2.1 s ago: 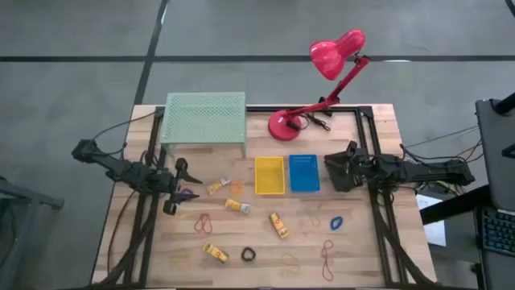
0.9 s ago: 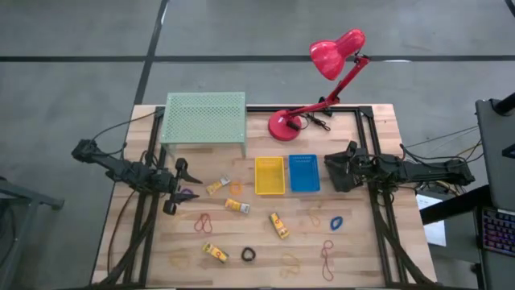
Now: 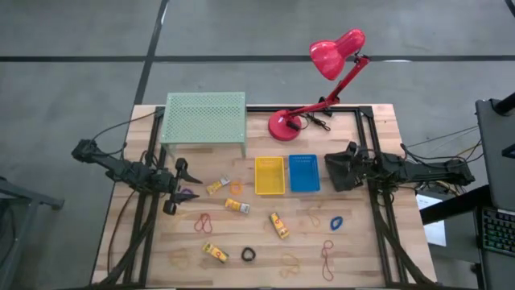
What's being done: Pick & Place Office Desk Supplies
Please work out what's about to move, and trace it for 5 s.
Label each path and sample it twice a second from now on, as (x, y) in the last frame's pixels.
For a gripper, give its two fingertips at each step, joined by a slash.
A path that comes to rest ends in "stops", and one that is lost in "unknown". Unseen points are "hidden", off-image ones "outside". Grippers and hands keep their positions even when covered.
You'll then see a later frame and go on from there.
robot's right gripper: (325, 160)/(325, 156) (335, 174)/(332, 169) (335, 180)/(332, 174) (319, 182)/(317, 176) (308, 182)/(306, 176) (296, 189)/(296, 183) (293, 191)/(295, 187) (304, 206)/(307, 203) (309, 213)/(314, 208) (307, 217)/(314, 210) (303, 215)/(310, 208)

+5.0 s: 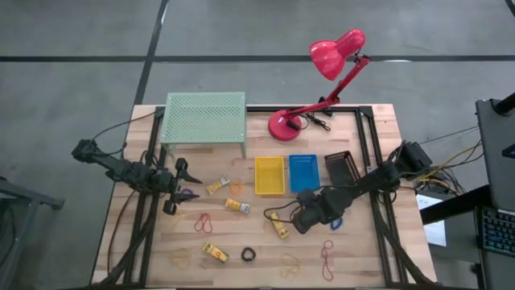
robot's right gripper: (303, 215)/(310, 208) (305, 216)/(311, 211) (311, 212)/(311, 212) (307, 215)/(307, 215) (303, 213)/(303, 213) (300, 192)/(300, 192) (304, 173)/(304, 173) (305, 173)/(305, 173) (304, 180)/(304, 180) (300, 179)/(302, 178) (299, 180)/(302, 176)

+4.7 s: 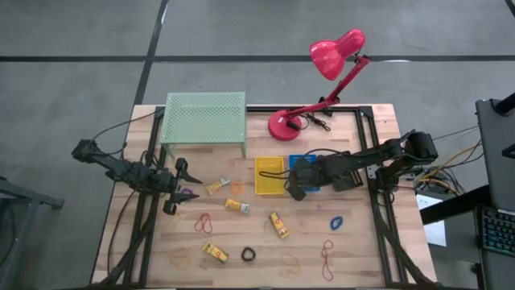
red rubber band: (327, 260) (327, 260) (327, 260) (327, 260) (327, 260) hidden hidden hidden hidden hidden (326, 226)
robot's right gripper: (299, 180)/(302, 177) (297, 179)/(301, 175) (298, 203)/(301, 199) (309, 231)/(313, 229) (318, 250)/(324, 249) (320, 260)/(329, 260) (324, 260)/(331, 260) (325, 258)/(330, 257) (327, 258)/(327, 258) (326, 255)/(326, 255) (320, 221)/(320, 221)

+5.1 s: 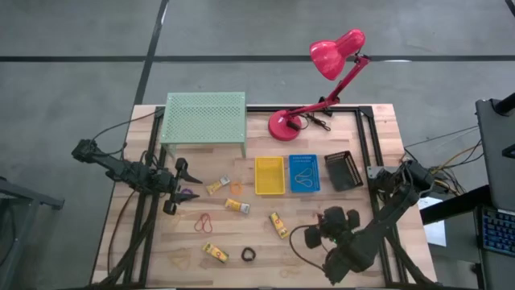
red rubber band: (326, 226) (319, 197) (310, 173) hidden hidden hidden hidden (304, 177) stops
robot's right gripper: (318, 214)/(318, 214) (314, 182)/(314, 182) (312, 167)/(312, 167) (306, 170)/(306, 170) (305, 174)/(305, 174) (302, 175)/(306, 174) (299, 172)/(303, 171) (293, 198)/(295, 195) (290, 239)/(292, 235) (285, 270)/(287, 266) (288, 269)/(291, 264)

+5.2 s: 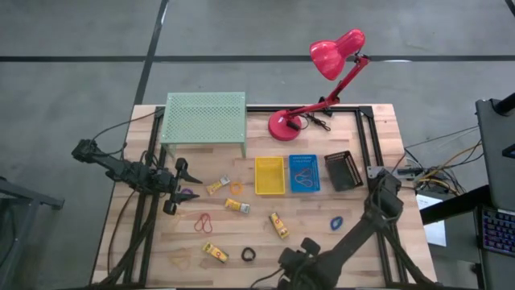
robot's right gripper: (287, 267)/(290, 262) (287, 269)/(290, 265) (288, 268)/(291, 264) (289, 266)/(289, 266) (283, 266)/(283, 266) (277, 258)/(277, 258) (277, 261)/(277, 261) (288, 266)/(289, 265) (291, 267)/(294, 259) stops

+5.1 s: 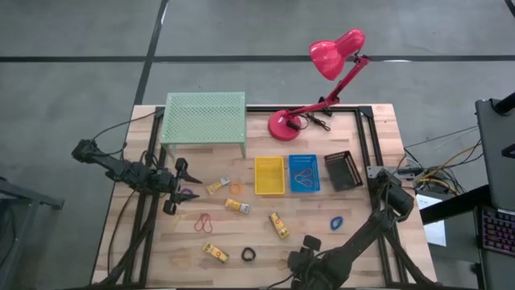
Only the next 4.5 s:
yellow rubber band: (291, 265) (291, 265) (291, 265) (292, 263) (297, 250) hidden hidden hidden hidden hidden
robot's right gripper: (292, 267)/(294, 259) (293, 267)/(294, 262) (293, 266)/(293, 266) (293, 261)/(293, 261) (294, 250)/(294, 250) (299, 227)/(299, 227) (302, 194)/(302, 194) (307, 172)/(307, 172) (308, 178)/(308, 178) (307, 182)/(307, 182)

